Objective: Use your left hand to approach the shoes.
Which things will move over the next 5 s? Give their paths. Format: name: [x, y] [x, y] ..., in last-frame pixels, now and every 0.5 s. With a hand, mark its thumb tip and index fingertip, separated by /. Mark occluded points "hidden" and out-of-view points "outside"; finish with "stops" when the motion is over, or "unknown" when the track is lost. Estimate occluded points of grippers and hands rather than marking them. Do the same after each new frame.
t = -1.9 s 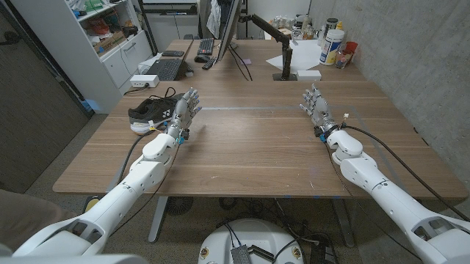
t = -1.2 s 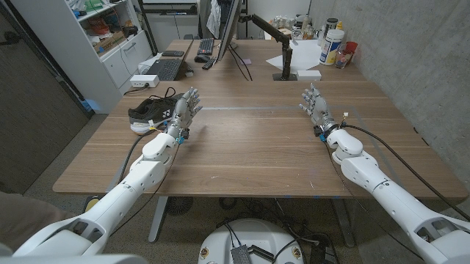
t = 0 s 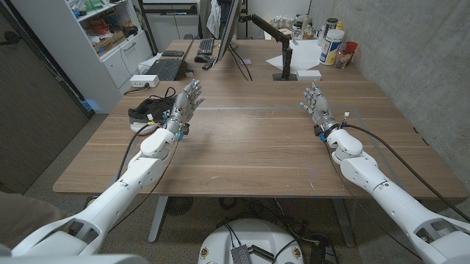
left robot hand: [193, 81]/[198, 81] [192, 77]/[195, 76] [189, 74]/[192, 72] [186, 72]/[188, 68] [186, 69]/[184, 64] [186, 68]/[181, 61] [187, 69]/[178, 59] [186, 69]/[173, 57] [182, 70]/[167, 56] [177, 70]/[159, 57] [171, 70]/[151, 57]

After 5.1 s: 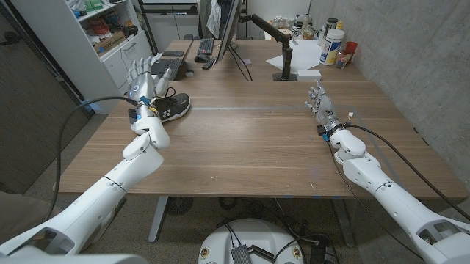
left robot hand: [170, 70]/[150, 57] [166, 72]/[146, 61] [163, 73]/[143, 65] [161, 75]/[141, 67] [160, 77]/[139, 69] [158, 78]/[138, 70] [157, 79]/[138, 71] [156, 80]/[137, 73] [153, 83]/[134, 76] [152, 84]/[134, 78] [153, 85]/[135, 80]

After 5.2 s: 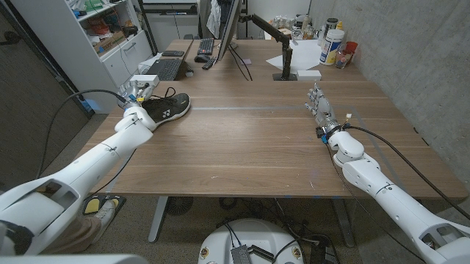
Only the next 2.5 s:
left robot hand: [154, 85]/[135, 81] [156, 87]/[139, 82] [159, 87]/[143, 83] [161, 88]/[146, 84] stops

